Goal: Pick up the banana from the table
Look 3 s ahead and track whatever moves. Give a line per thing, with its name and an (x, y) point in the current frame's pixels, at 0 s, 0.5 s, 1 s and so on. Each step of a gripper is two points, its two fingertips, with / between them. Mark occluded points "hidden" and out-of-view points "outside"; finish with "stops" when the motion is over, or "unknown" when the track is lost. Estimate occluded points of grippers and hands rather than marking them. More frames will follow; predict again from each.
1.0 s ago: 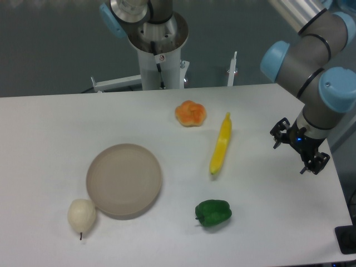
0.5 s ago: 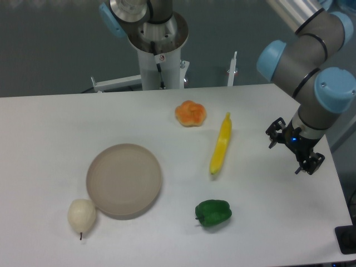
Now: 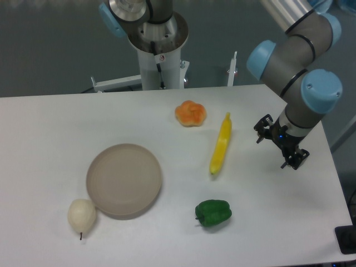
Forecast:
yellow banana: (221, 144) (221, 144) (221, 144) (221, 144) (223, 143) (232, 144) (240, 144)
gripper: (283, 165)/(261, 143) (246, 168)/(223, 147) (235, 173)/(212, 155) (224, 165)/(202, 148) (214, 161)/(214, 161) (224, 166)/(224, 166) (245, 159)/(245, 159)

